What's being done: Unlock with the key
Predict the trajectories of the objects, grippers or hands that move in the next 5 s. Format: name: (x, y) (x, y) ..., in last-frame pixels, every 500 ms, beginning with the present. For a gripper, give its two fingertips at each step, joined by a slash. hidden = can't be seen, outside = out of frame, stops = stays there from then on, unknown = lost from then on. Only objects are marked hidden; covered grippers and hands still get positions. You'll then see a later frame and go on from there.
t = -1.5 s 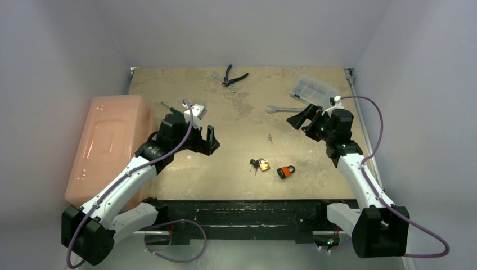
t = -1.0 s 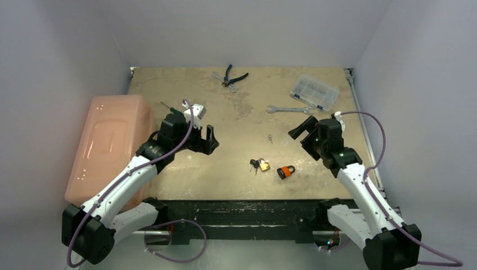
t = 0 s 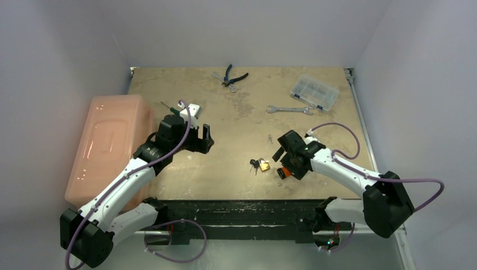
orange and black padlock: (286, 172) (285, 172) (285, 172) hidden hidden (283, 149) stops
robot's right gripper: (277, 160)/(291, 173) (277, 164)/(290, 175) (279, 168)/(287, 175) (273, 151)/(282, 156) (280, 147)/(290, 151) (277, 146)/(289, 151) (274, 137)/(290, 141) (268, 131)/(280, 131) (265, 138)/(273, 138) (268, 136)/(268, 136) (266, 136)/(266, 136)

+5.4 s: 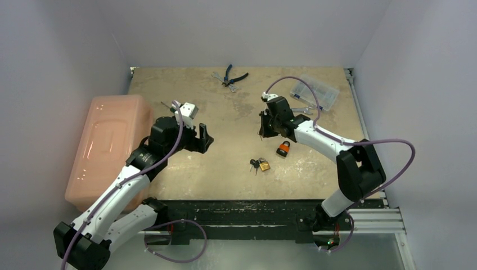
small silver key: (262, 137) (247, 140) (242, 145) (239, 152) (238, 154) (237, 158) (236, 162) (236, 162) (236, 162) hidden hidden
robot's left gripper: (198, 133)/(213, 139) (211, 134)/(222, 143) (222, 139)/(227, 146) (234, 146)/(238, 153) (234, 144)/(238, 151) (232, 147)/(237, 154) (222, 141)/(230, 149) (202, 133)/(214, 138) stops
robot's right gripper: (260, 133)/(260, 133) (247, 134)/(247, 134) (242, 142)/(242, 142) (238, 147)/(238, 147) (236, 149)/(236, 149) (236, 150)/(236, 150) (235, 158)/(246, 154) (234, 158)/(248, 153) (238, 158)/(251, 153) (240, 159)/(252, 155) (235, 165)/(243, 161)

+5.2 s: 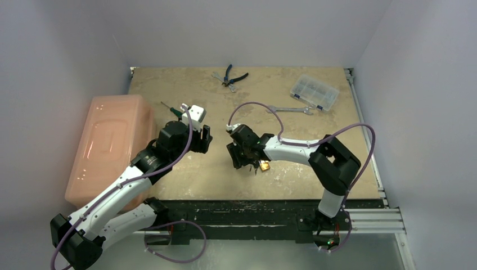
robot's left gripper: (200, 132)/(211, 137) (200, 132)/(211, 137) (206, 134)/(217, 140) (218, 140)/(226, 149) (228, 149)/(232, 158) (232, 154)/(234, 160) (233, 156)/(235, 160) (233, 156)/(233, 156) (227, 150)/(227, 150) stops
robot's right gripper: (234, 165)/(242, 162) (237, 163)/(237, 163) (236, 159)/(236, 159) (235, 158)/(235, 158) (236, 163)/(236, 163) (237, 164)/(237, 164) (236, 164)/(236, 164) (232, 169)/(238, 156) (243, 149)/(261, 140) (252, 161)/(268, 155) (257, 160)/(270, 156)

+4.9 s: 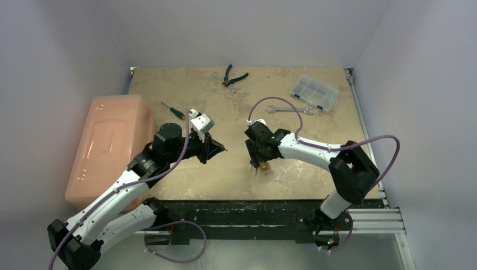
small silver key: (225, 150) (225, 150) (225, 150) (225, 150) (225, 150) (225, 149) (226, 147) (227, 141) (234, 135) (240, 131) (245, 145)
brass padlock: (264, 165) (264, 165) (264, 165) (264, 165) (264, 165) (264, 165) hidden (263, 131) (265, 129) (266, 128) (264, 132)
robot's left gripper: (224, 147)/(224, 147) (224, 147)/(224, 147) (224, 147)/(224, 147) (224, 147)/(224, 147) (224, 147)/(224, 147) (224, 147)/(224, 147) (224, 146)/(224, 146) (225, 138)/(225, 138) (229, 134)/(229, 134) (237, 126)/(237, 126) (245, 146)/(245, 146)
robot's right gripper: (256, 161)/(269, 156) (257, 161)/(270, 158) (258, 163)/(267, 161) (257, 165)/(271, 161) (260, 166)/(271, 163) (261, 167)/(269, 165) (260, 161)/(268, 160) (260, 133)/(266, 137) (262, 128)/(266, 134) (264, 124)/(269, 131) (261, 129)/(267, 135)

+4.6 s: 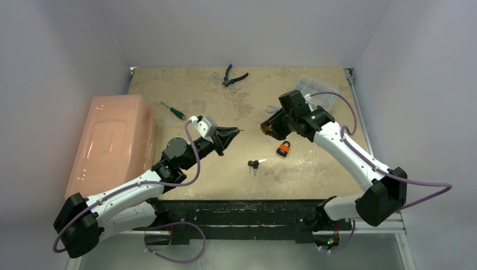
small silver key: (241, 131) (247, 150) (244, 150) (247, 147) (249, 146) (250, 146) (252, 145) (253, 146) (252, 146) stops
brass padlock: (266, 129) (264, 133) (258, 137) (257, 137) (257, 136) (257, 137) (257, 138) (256, 140) (254, 140) stops
robot's left gripper: (238, 130)/(239, 130) (246, 150)/(246, 150) (241, 153)/(241, 153) (246, 151)/(246, 151) (248, 150)/(248, 150) (251, 148)/(251, 148) (252, 148)/(252, 148) (252, 149)/(252, 150) (251, 149)/(251, 149) (250, 147)/(250, 147) (248, 146)/(248, 146)
robot's right gripper: (264, 125)/(268, 132) (261, 131)/(266, 137) (253, 136)/(259, 142) (253, 136)/(259, 142) (252, 136)/(258, 142) (252, 138)/(258, 143) (252, 138)/(258, 143) (251, 140)/(258, 146) (250, 141)/(256, 146) stops

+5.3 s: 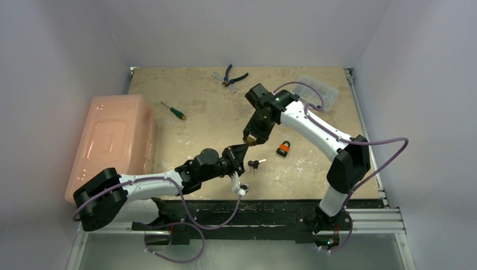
small silver key: (248, 143) (248, 142) (246, 140) (242, 143) (240, 145) (250, 147) (261, 137) hidden hidden hidden (242, 119)
brass padlock: (250, 138) (250, 137) (248, 136) (245, 138) (243, 139) (253, 141) (263, 132) hidden (270, 99) (258, 101) (248, 105)
robot's left gripper: (248, 145)/(248, 145) (247, 144)/(247, 144) (245, 141)/(244, 142) (241, 140)/(240, 143) (238, 141)/(237, 144) (233, 131)/(234, 135) (228, 118)/(238, 129) (233, 119)/(245, 131) (238, 120)/(246, 130) (237, 119)/(244, 125) (237, 119)/(242, 123)
robot's right gripper: (246, 140)/(253, 144) (245, 139)/(252, 143) (242, 138)/(250, 142) (239, 139)/(246, 143) (238, 140)/(245, 145) (248, 143)/(255, 148) (273, 123)/(280, 127) (277, 106)/(285, 108) (266, 100)/(274, 102) (251, 101)/(258, 103) (242, 105)/(249, 107)

